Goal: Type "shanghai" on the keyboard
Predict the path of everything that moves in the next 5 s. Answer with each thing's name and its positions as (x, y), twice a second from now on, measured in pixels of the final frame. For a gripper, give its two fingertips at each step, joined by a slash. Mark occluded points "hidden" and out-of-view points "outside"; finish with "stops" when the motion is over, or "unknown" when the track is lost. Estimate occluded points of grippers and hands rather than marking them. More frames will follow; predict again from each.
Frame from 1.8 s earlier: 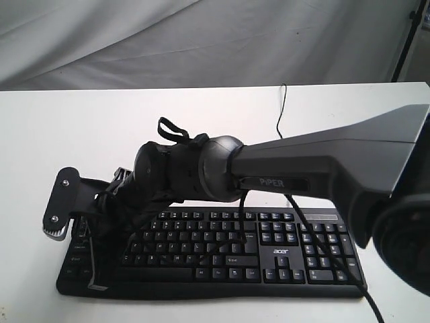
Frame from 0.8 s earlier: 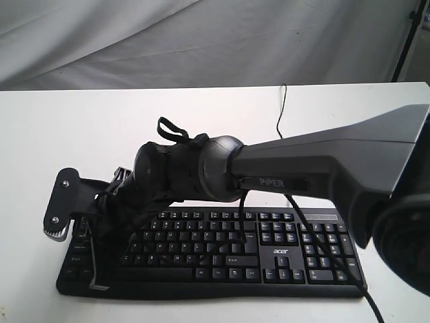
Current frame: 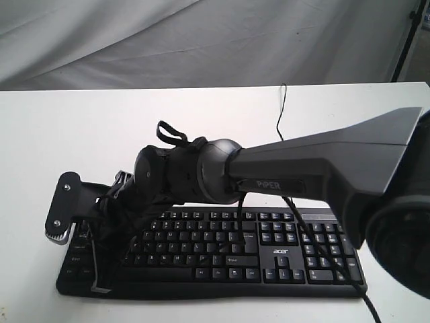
robot's right gripper: (88, 250)/(88, 250) (92, 223)/(92, 223) (164, 198)/(164, 198) (173, 218)/(173, 218) (176, 228)/(176, 228) (175, 230)/(175, 230) (174, 231)/(174, 231) (174, 232)/(174, 232) (173, 232)/(173, 232) (174, 237)/(174, 237) (173, 238)/(173, 238)

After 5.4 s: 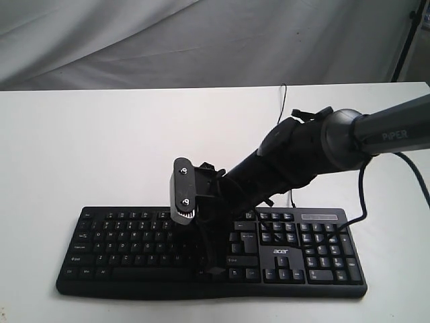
robot's right gripper: (174, 241)/(174, 241) (172, 232)/(172, 232) (158, 194)/(158, 194) (140, 103)/(140, 103) (124, 51)/(124, 51) outside outside outside outside outside outside

